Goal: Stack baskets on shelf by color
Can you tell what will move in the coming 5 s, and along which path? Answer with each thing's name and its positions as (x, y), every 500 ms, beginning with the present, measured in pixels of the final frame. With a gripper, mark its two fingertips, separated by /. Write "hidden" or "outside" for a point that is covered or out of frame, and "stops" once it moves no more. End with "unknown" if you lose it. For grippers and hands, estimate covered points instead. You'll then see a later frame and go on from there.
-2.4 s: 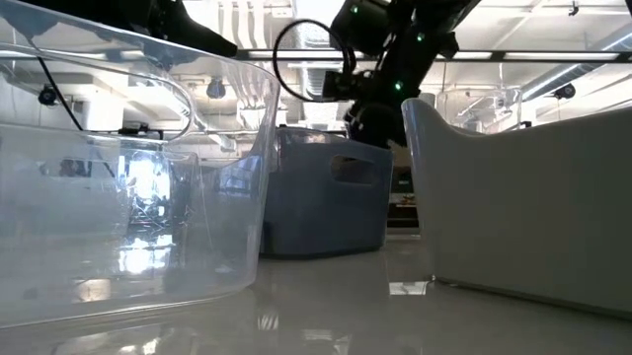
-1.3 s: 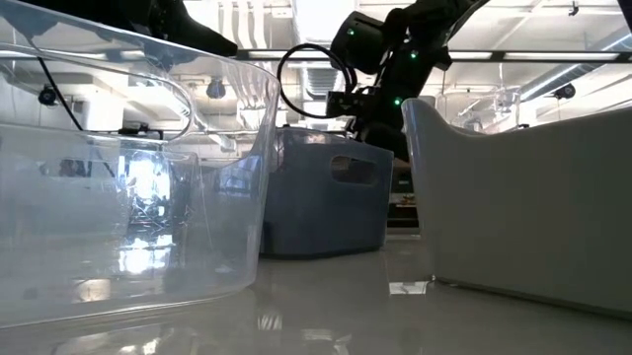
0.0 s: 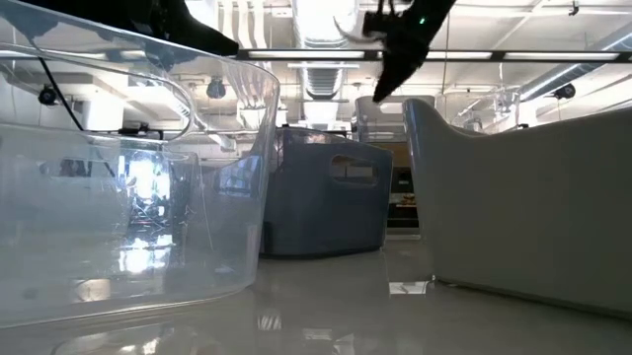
clear plastic basket: (479, 114) (479, 114) (473, 114) (463, 114) (463, 114) (463, 114) (463, 114) (463, 114) (458, 114) stops
translucent grey basket: (394, 118) (369, 119) (327, 119) (316, 116) (317, 114) (318, 113) (318, 113) (316, 113) stops
robot's right gripper: (376, 99)/(376, 99) (335, 116)/(335, 116) (298, 120)/(298, 120) (287, 111)/(287, 111) (286, 90)/(288, 94) (361, 72)/(363, 74) (367, 131)/(367, 131) (355, 128)/(355, 128) (353, 126)/(355, 126) (353, 114)/(357, 114) (365, 87)/(368, 88)

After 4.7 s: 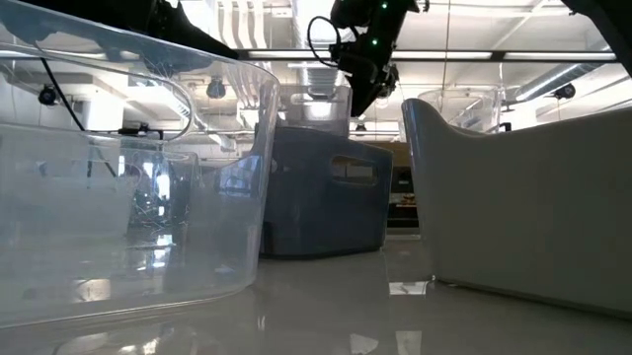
robot's left gripper: (233, 54)/(233, 54) (232, 57)/(232, 56) (234, 48)/(234, 47) (224, 33)/(224, 32) (223, 32)/(223, 31) (223, 32)/(222, 32) (221, 41)/(220, 40) (219, 46)/(218, 45) stops
robot's right gripper: (357, 112)/(361, 112) (382, 80)/(383, 82) (400, 131)/(397, 132) (359, 183)/(356, 176) (355, 175)/(354, 169) (357, 184)/(356, 177) (397, 200)/(396, 192) (365, 160)/(365, 154) (347, 180)/(347, 168) (353, 193)/(351, 183) (410, 182)/(408, 181)

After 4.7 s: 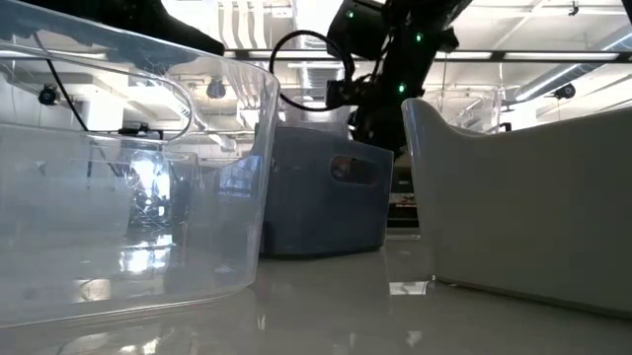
clear plastic basket: (114, 170) (114, 170) (111, 170) (111, 170) (111, 170) (111, 170) (202, 119) (316, 55) (410, 13) (428, 57) (453, 84)
robot's left gripper: (218, 46)/(218, 45) (215, 42)/(214, 41) (202, 21)/(201, 20) (170, 23)/(168, 22) outside outside outside outside outside (179, 24)/(179, 23) (197, 22)/(197, 21)
robot's right gripper: (361, 185)/(357, 180) (444, 186)/(444, 186) (478, 168)/(476, 168) (497, 41)/(482, 51) outside outside/(158, 7) (149, 148)/(146, 149) outside outside (450, 33)/(450, 33) (481, 72)/(481, 72)

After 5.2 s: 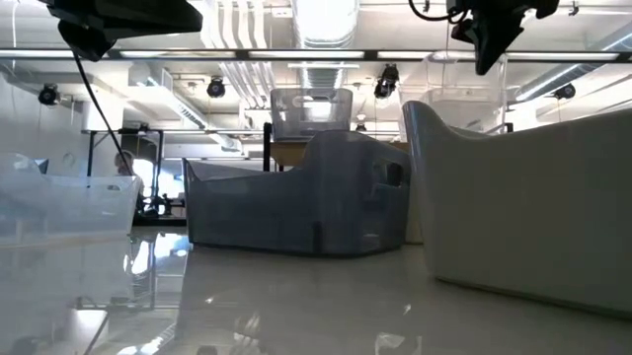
robot's left gripper: (197, 23)/(197, 21) (197, 23)/(197, 22) (198, 16)/(198, 15) outside outside outside outside outside (38, 175)/(37, 174) (39, 124)/(35, 117) outside
robot's right gripper: (480, 71)/(480, 71) (481, 80)/(475, 81) (468, 33)/(465, 37) outside (573, 35)/(572, 35) (567, 26)/(566, 26) (567, 25)/(566, 25) (568, 25)/(567, 25) (571, 27)/(571, 27) stops

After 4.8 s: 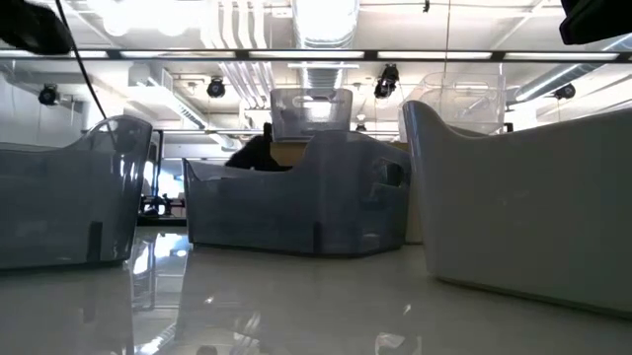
translucent grey basket: (57, 199) (64, 200) (91, 203) (94, 186) (110, 103) (167, 71) (252, 73) (303, 77) (304, 85) (308, 96) (311, 107)
robot's left gripper: outside outside outside outside outside outside (313, 28)/(313, 28) (310, 60)/(310, 60) (309, 64)/(309, 64) (309, 50)/(310, 49) (307, 71)/(306, 70)
robot's right gripper: (575, 29)/(574, 29) (570, 30)/(569, 30) (570, 30)/(569, 30) (570, 30)/(570, 31) (571, 31)/(570, 31) (571, 31)/(570, 31) (570, 31)/(570, 31) (574, 72)/(573, 72) stops

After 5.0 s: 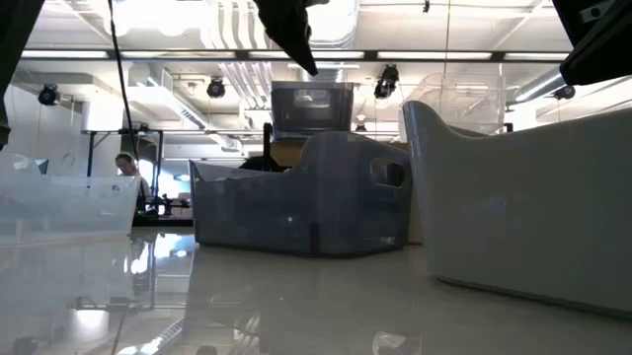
translucent grey basket: (311, 107) (311, 102) (311, 96) (311, 94) (310, 98) stops
robot's left gripper: (307, 71)/(306, 70) (311, 78)/(310, 77) (309, 78)/(309, 78) (304, 45)/(304, 45) (305, 56)/(305, 56) (303, 63)/(303, 63) (248, 30)/(247, 28) (87, 45)/(63, 32) (89, 82)/(70, 73) (90, 124)/(71, 116) (114, 105)/(99, 97)
robot's right gripper: (574, 68)/(573, 68) (574, 67)/(573, 68) (574, 67)/(573, 67) (574, 69)/(574, 69) (574, 69)/(574, 69) (577, 68)/(576, 68) outside outside (441, 60)/(436, 62) (457, 43)/(439, 69) outside

